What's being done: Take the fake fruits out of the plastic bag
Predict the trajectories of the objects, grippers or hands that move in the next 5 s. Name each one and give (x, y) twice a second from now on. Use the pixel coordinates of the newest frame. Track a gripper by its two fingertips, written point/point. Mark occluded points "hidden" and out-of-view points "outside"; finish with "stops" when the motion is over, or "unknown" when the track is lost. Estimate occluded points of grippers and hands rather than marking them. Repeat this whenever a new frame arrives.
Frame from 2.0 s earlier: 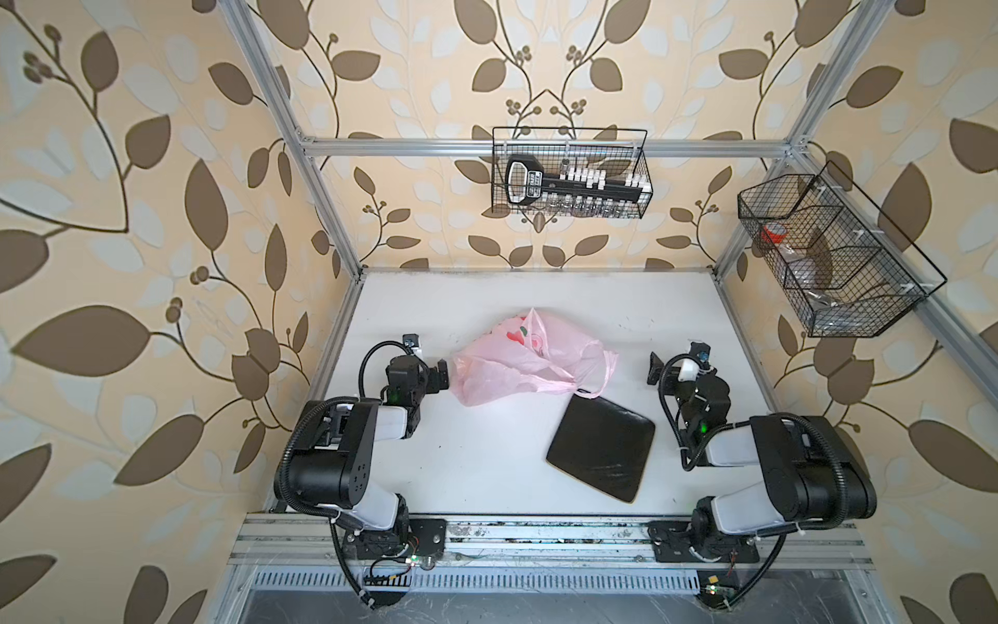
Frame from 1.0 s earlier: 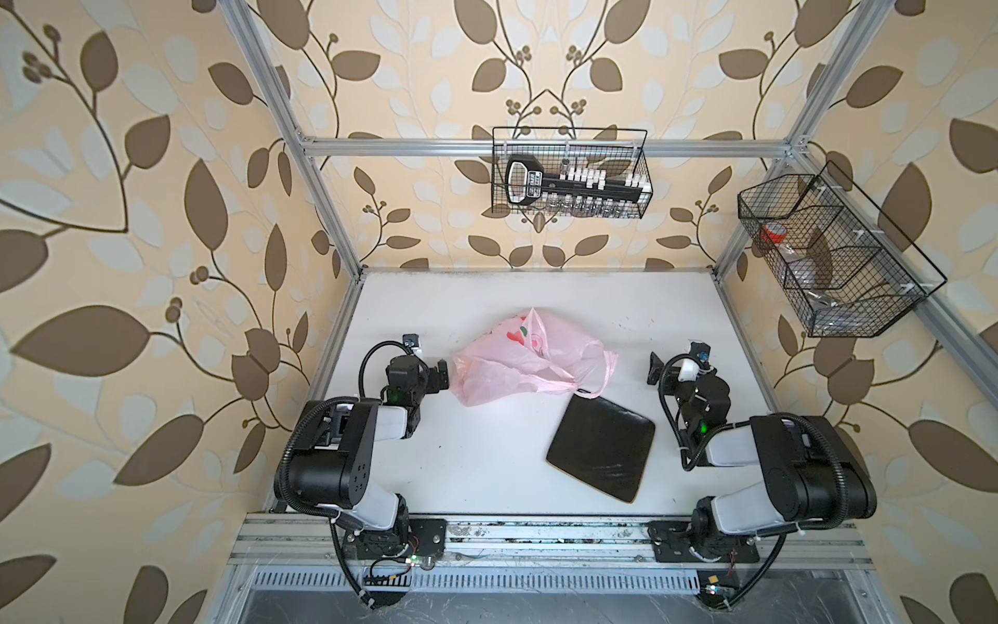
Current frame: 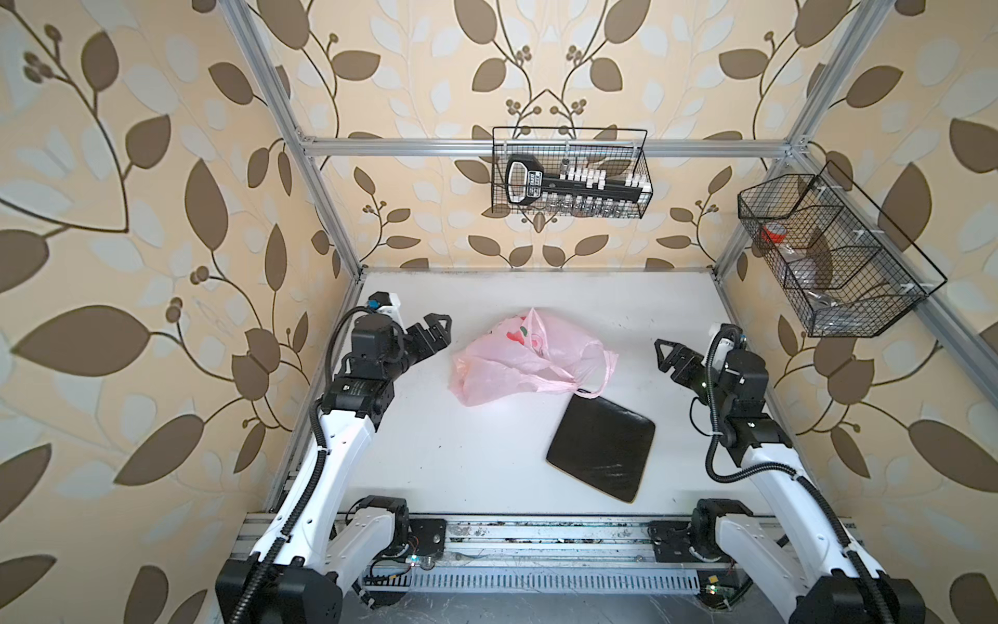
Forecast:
robot's left gripper: (417, 335)/(449, 319) (484, 364)/(527, 372) (525, 360)/(557, 403) (562, 367)/(576, 403) (557, 361)/(557, 362) (501, 361)/(502, 362) (482, 371)/(483, 371) (482, 375)/(483, 375) (482, 379)/(482, 379) (466, 389)/(476, 386) (449, 387)/(496, 389)
robot's right gripper: (657, 342)/(684, 356) (651, 361)/(676, 374) (649, 369)/(675, 382) (649, 369)/(675, 382) (652, 370)/(677, 382) (634, 347)/(659, 351) (561, 361)/(584, 332) (564, 421)/(570, 380) (565, 418)/(568, 396) (550, 385)/(551, 384) (537, 378)/(538, 377)

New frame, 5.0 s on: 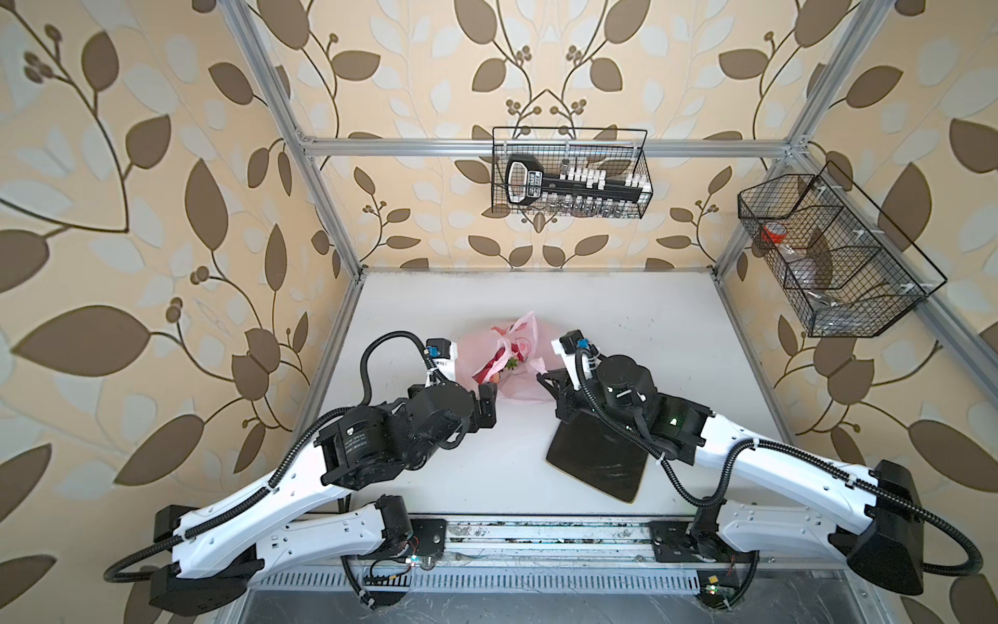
pink plastic bag: (513, 360) (516, 357) (529, 367) (535, 371) (524, 380) (517, 384) (511, 385) (502, 381) (497, 379) (499, 386) (511, 386)
red and yellow fake mango: (516, 353) (516, 353) (521, 353) (521, 357) hidden hidden hidden hidden hidden (508, 374) (521, 382)
robot's left gripper: (448, 388)/(495, 388) (469, 379)/(479, 380) (464, 399)/(465, 399) (466, 398)/(467, 397) (481, 408)/(482, 407) (475, 413)/(476, 412) (461, 423)/(462, 422) (459, 434)/(460, 434) (460, 436)/(461, 436) (458, 433)/(459, 432) (458, 423)/(458, 422)
robot's right gripper: (537, 378)/(538, 377) (551, 356)/(551, 355) (608, 351)/(611, 353) (617, 362)/(640, 382) (631, 336)/(648, 337) (511, 393)/(519, 389) (488, 380)/(506, 379) (493, 354)/(518, 358) (488, 352)/(506, 355) (496, 367)/(509, 367) (514, 388)/(527, 385)

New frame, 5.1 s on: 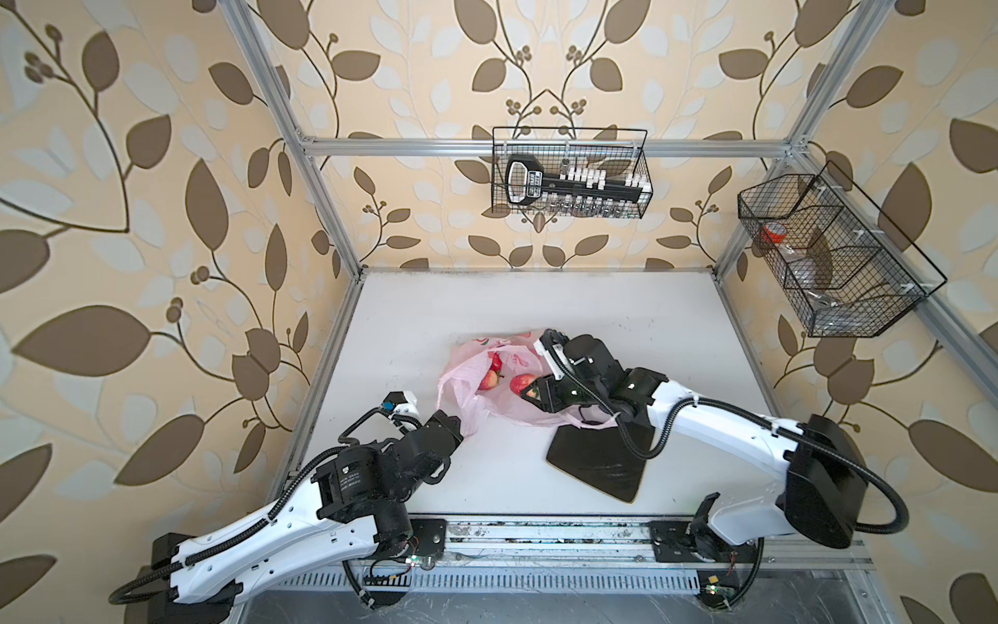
pink plastic bag: (515, 385) (527, 387) (534, 396) (536, 398) (536, 398) (536, 398) (536, 399) (532, 402) (527, 404) (519, 397) (510, 392)
red and yellow fake mango: (526, 385) (549, 376) (558, 362) (620, 371) (628, 431) hidden (614, 440) stops
red and yellow fake peach: (487, 379) (504, 387) (508, 385) (510, 385) (510, 385) (510, 385) (510, 385) (510, 385) hidden hidden hidden
red fake strawberry: (494, 363) (521, 373) (522, 376) (522, 378) (522, 378) (522, 378) (522, 378) (522, 378) hidden hidden hidden
robot's left gripper: (457, 421)/(458, 420) (461, 419)/(461, 418) (463, 419)/(463, 418) (461, 420)/(462, 419) (460, 420)/(461, 419) (460, 420)/(460, 419) (460, 421)/(461, 420) (457, 428)/(457, 427) (455, 441)/(455, 440) stops
robot's right gripper: (522, 394)/(534, 390) (547, 390)/(558, 385) (544, 361)/(553, 358) (627, 386)/(642, 392) (618, 440)/(632, 448) (610, 443)/(638, 460) (616, 364)/(641, 373) (517, 393)/(537, 389) (502, 399)/(526, 397) (495, 379)/(519, 382) (494, 376)/(503, 377)

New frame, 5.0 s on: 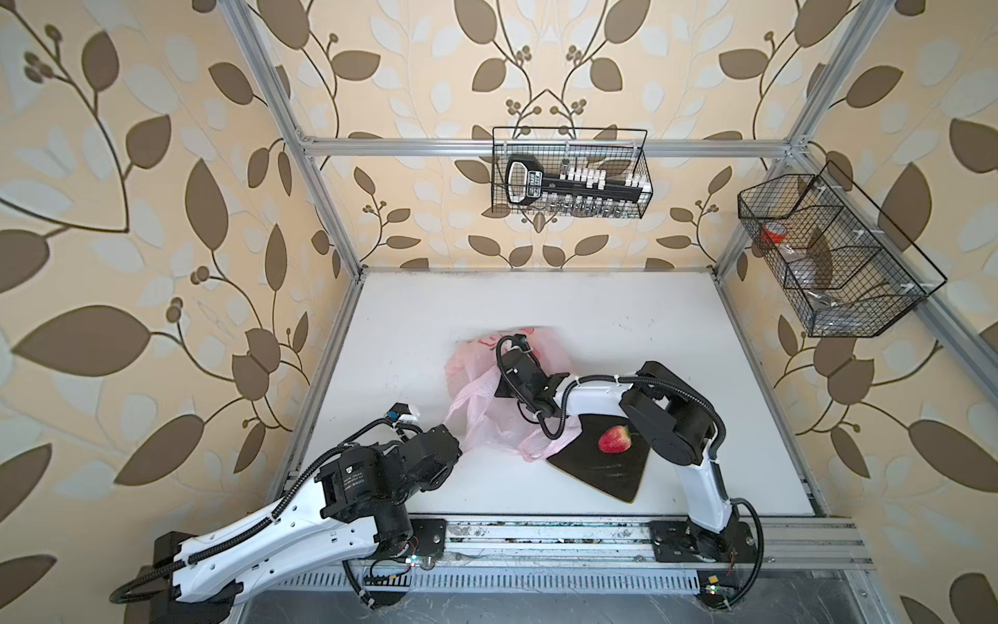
red and yellow fake peach: hidden hidden hidden hidden (504, 387) (527, 393) (590, 388) (607, 412) (597, 418) (591, 412) hidden
robot's left gripper: (456, 443)/(457, 442) (459, 440)/(459, 440) (479, 447)/(480, 447) (477, 446)/(478, 445) (465, 442)/(466, 442) (461, 436)/(462, 435) stops
robot's right gripper: (494, 376)/(503, 377) (493, 377)/(512, 383) (483, 360)/(501, 374) (484, 359)/(496, 367) (494, 372)/(508, 375) (511, 389)/(524, 384) (608, 362)/(622, 366) (593, 406)/(607, 409) (585, 405)/(611, 410) (575, 365)/(603, 366) (520, 390)/(543, 380)

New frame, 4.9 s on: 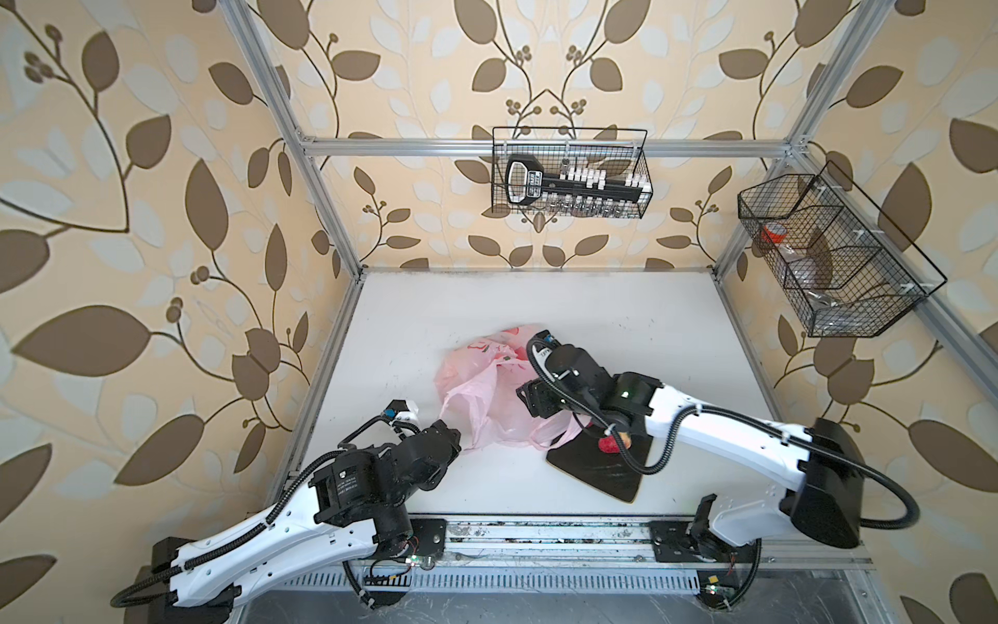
robot's left gripper: (458, 434)/(458, 433) (453, 439)/(454, 438) (429, 441)/(461, 422) (433, 423)/(479, 416) (436, 413)/(483, 408) (451, 407)/(488, 404) (465, 391)/(466, 391) (471, 417)/(472, 417) (472, 419)/(473, 419) (465, 428)/(466, 427) (464, 431)/(465, 431)
robot's right gripper: (518, 392)/(543, 380) (523, 384)/(534, 380) (508, 368)/(509, 368) (494, 357)/(494, 357) (490, 355)/(491, 355) (492, 346)/(493, 346) (507, 316)/(508, 315) (515, 325)/(537, 317) (497, 400)/(510, 389) (483, 401)/(506, 400) (463, 388)/(497, 390)

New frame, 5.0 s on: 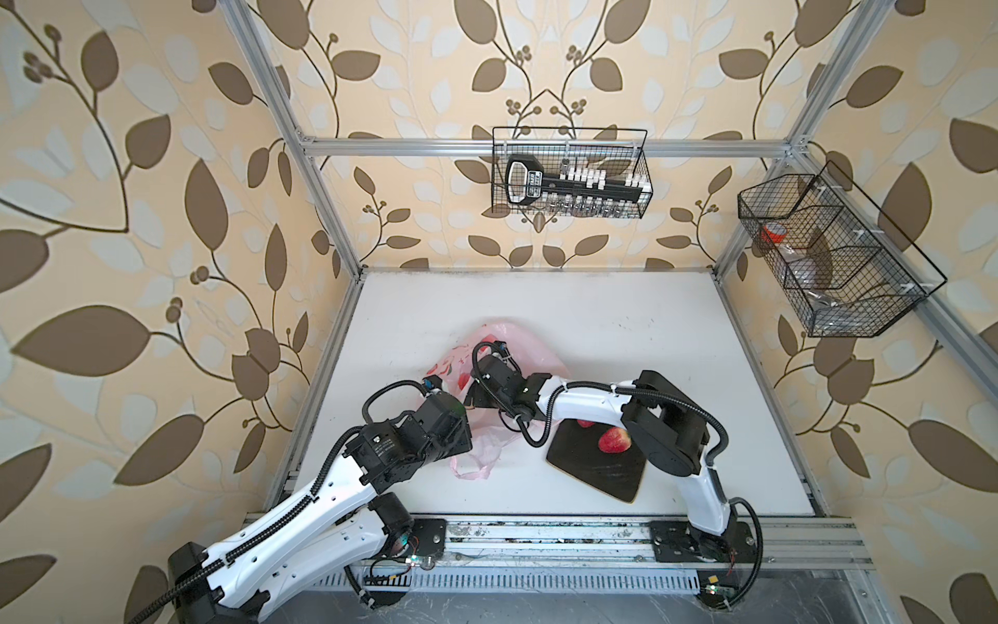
yellow fake pear: hidden hidden (479, 392) (491, 399) (549, 445) (579, 459) hidden (589, 446) stops
robot's right gripper: (464, 388)/(497, 391) (458, 385)/(484, 385) (467, 392)/(492, 387) (482, 404)/(504, 389) (548, 458)/(571, 444) (571, 456)/(598, 456) (573, 445)/(611, 448) (564, 397)/(588, 390) (480, 398)/(500, 395) (464, 370)/(489, 379) (465, 352)/(495, 364)

